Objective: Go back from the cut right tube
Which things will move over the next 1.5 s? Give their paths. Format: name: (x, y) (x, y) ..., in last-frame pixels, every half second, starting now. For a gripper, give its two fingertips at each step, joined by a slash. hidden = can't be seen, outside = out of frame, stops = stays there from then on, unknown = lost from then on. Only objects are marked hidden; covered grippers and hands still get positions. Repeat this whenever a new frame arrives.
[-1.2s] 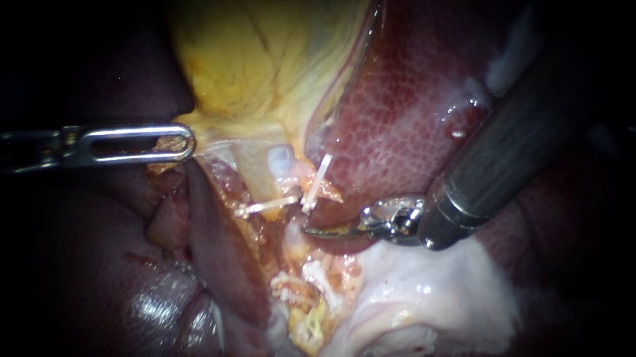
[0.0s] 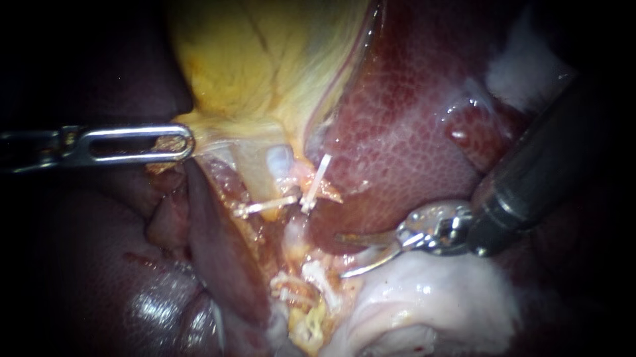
yellow gallbladder: (270, 81) (270, 81) (285, 84) (304, 87)
left gripper: (195, 140)/(193, 146) (195, 140)/(193, 146) (237, 158)/(235, 164) (288, 178)/(286, 183)
right gripper: (334, 239)/(341, 277) (372, 180)/(378, 233) (384, 170)/(391, 224) (389, 172)/(396, 224)

